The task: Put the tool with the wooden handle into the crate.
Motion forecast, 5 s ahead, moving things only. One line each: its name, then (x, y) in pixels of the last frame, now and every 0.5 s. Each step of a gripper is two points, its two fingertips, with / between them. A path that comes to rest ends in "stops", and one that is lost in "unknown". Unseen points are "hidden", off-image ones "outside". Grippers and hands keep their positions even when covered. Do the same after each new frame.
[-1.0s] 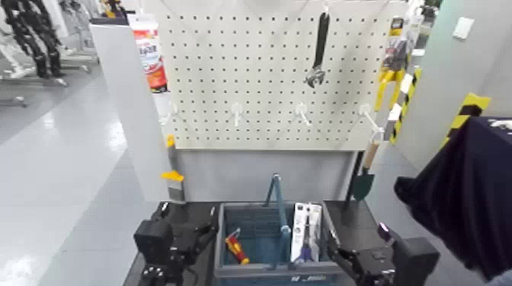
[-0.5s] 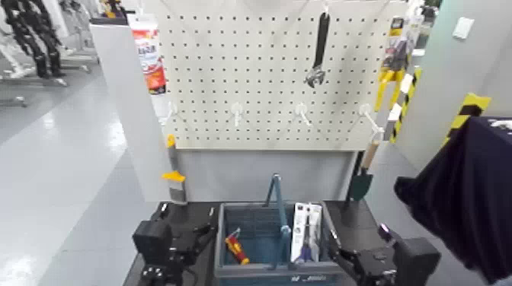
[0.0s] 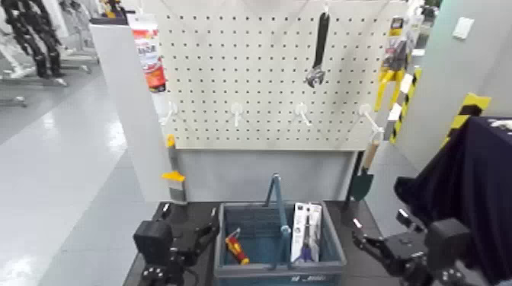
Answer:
green trowel with wooden handle: (365, 172) (365, 172) (365, 172) (365, 172) (365, 172) (365, 172) (365, 172) (367, 171) (368, 170) (374, 171) (382, 172)
robot's right gripper: (354, 227)/(399, 216) (369, 214)/(410, 200) (373, 204)/(411, 188) (377, 191)/(411, 177) (370, 180)/(401, 166) (362, 171)/(390, 158) (355, 163)/(374, 153) (361, 158)/(363, 157) (361, 157)/(363, 156) (367, 152)/(369, 151) (375, 156)/(377, 155)

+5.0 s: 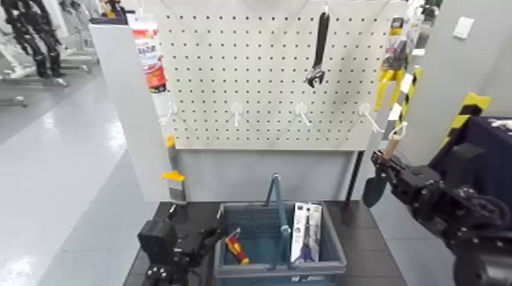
green trowel with wooden handle: (382, 172) (373, 177) (360, 186) (331, 201) (309, 215) (302, 218) hidden hidden hidden hidden hidden
robot's right gripper: (375, 156)/(377, 155) (371, 163)/(373, 162) (357, 169)/(359, 168) (328, 183)/(330, 182) (303, 200)/(304, 200) (294, 204)/(296, 204) (290, 206)/(307, 203) (300, 203)/(330, 194) (322, 202)/(361, 193) (339, 210)/(385, 201) (346, 229)/(396, 220)

